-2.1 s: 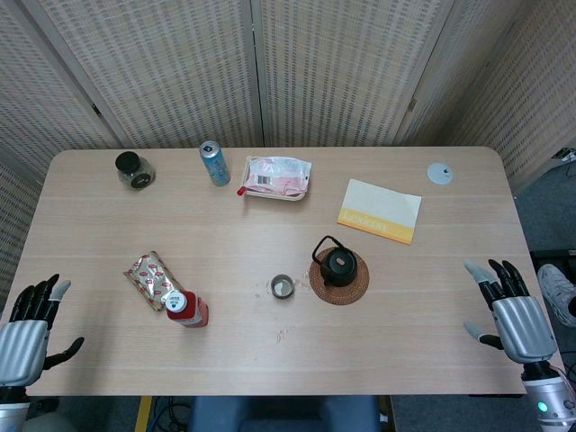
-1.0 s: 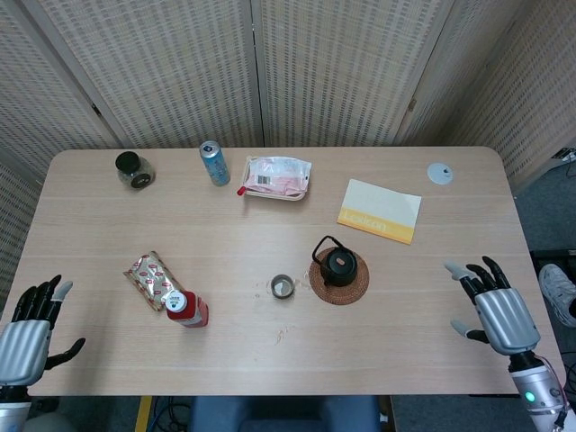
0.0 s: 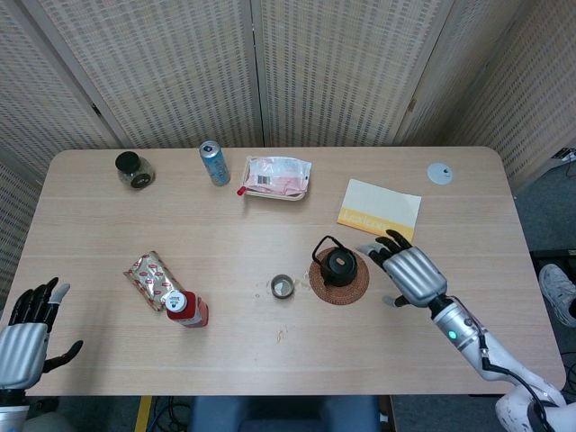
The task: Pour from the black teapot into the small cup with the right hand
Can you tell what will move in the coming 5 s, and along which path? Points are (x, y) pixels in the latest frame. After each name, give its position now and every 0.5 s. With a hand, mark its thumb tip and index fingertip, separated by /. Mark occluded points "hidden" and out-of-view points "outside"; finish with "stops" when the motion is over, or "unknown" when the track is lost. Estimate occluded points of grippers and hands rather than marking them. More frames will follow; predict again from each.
left robot hand: (81, 342)/(68, 285) (79, 343)/(66, 286) (76, 345)/(63, 287) (74, 346)/(59, 288) (73, 347)/(59, 289) (72, 347)/(59, 289) (71, 347)/(56, 289) (73, 348)/(57, 291) stops
right robot hand: (383, 298)/(358, 247) (356, 291)/(326, 243) (337, 285)/(308, 241) (327, 281)/(299, 240) (325, 281)/(299, 244) (328, 280)/(302, 244) (344, 288)/(318, 250) (370, 298)/(347, 264) (380, 301)/(359, 270) (375, 303)/(356, 277) (373, 304)/(356, 281)

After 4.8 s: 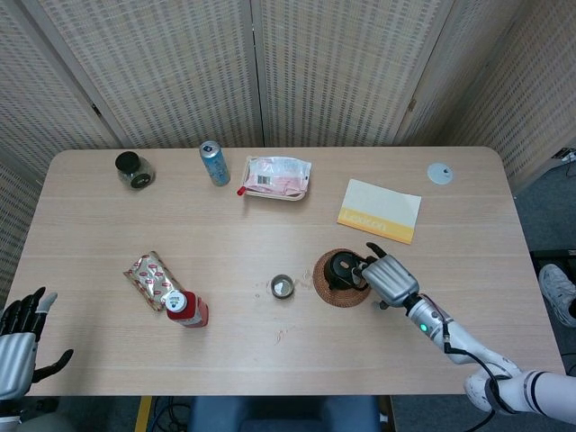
black teapot: (344, 271) (344, 273) (345, 273) (346, 273) (347, 272) (350, 274) (350, 275) (351, 278) (348, 278) (350, 277) (355, 279)
right robot hand: (373, 303)/(356, 280) (373, 305)/(357, 283) (375, 307)/(358, 283) (377, 310)/(360, 283) (379, 313)/(362, 286) (375, 309)/(361, 285) (364, 308)/(359, 283) (345, 301)/(356, 280) (337, 291)/(351, 273) (337, 287)/(351, 271) (342, 280)/(355, 272)

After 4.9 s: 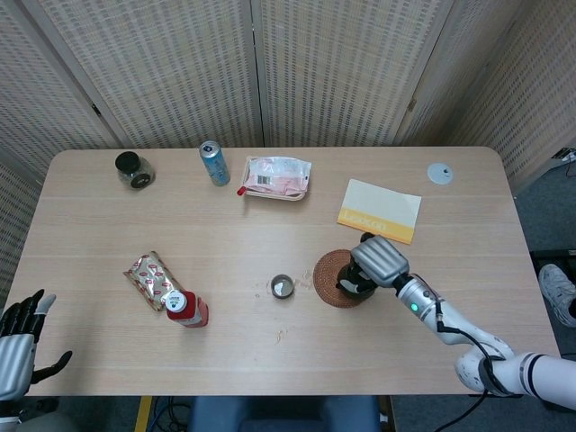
black teapot: (356, 279) (355, 277) (356, 274) (342, 271) (325, 267) (304, 262) (300, 258) (297, 255) (294, 254) stops
left robot hand: (70, 352)/(55, 295) (70, 352)/(54, 295) (68, 353)/(51, 296) (68, 354)/(51, 297) (67, 355)/(48, 299) (62, 358)/(43, 302) (60, 360)/(39, 304) (57, 362)/(34, 306) (55, 364)/(31, 309) stops
right robot hand: (341, 282)/(355, 272) (344, 274)/(356, 271) (343, 274)/(352, 269) (328, 272)/(336, 266) (309, 271)/(316, 264) (289, 272)/(296, 261) (283, 272)/(289, 261) (279, 273)/(283, 260) (276, 273)/(280, 260) stops

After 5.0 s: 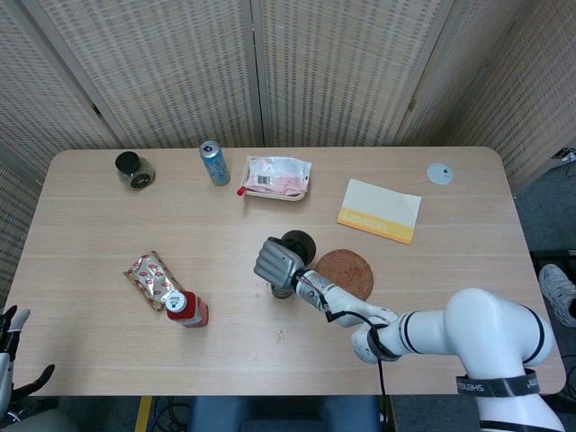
black teapot: (294, 251) (295, 251) (294, 252) (293, 253) (296, 254) (302, 260) (335, 264) (352, 268) (354, 271) (350, 273) (350, 274)
left robot hand: (53, 365)/(29, 311) (52, 365)/(27, 311) (51, 365)/(25, 311) (50, 365)/(24, 311) (49, 366)/(24, 311) (54, 365)/(30, 309) (65, 361)/(45, 305) (68, 361)/(49, 304) (68, 361)/(49, 304) (69, 361)/(51, 304) (71, 360)/(54, 303)
right robot hand: (275, 273)/(279, 257) (275, 273)/(279, 257) (273, 274)/(278, 258) (273, 275)/(277, 259) (275, 274)/(280, 260) (285, 274)/(292, 262) (319, 270)/(327, 262) (337, 271)/(346, 266) (339, 272)/(348, 268) (342, 283)/(349, 269) (344, 286)/(351, 269)

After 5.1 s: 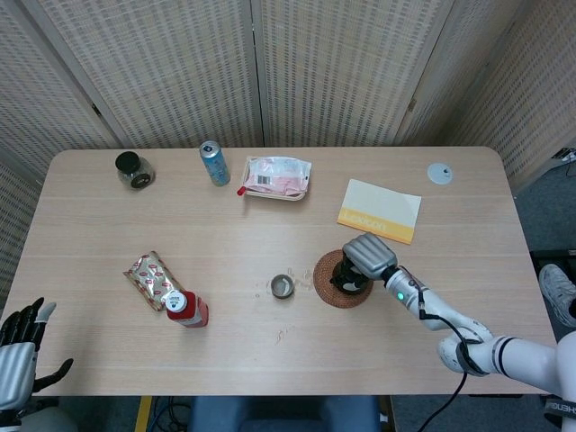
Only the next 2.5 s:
right robot hand: (344, 286)/(351, 269) (339, 288)/(349, 271) (342, 291)/(348, 272) (345, 291)/(347, 270) (347, 283)/(326, 229) (380, 274)/(365, 215)

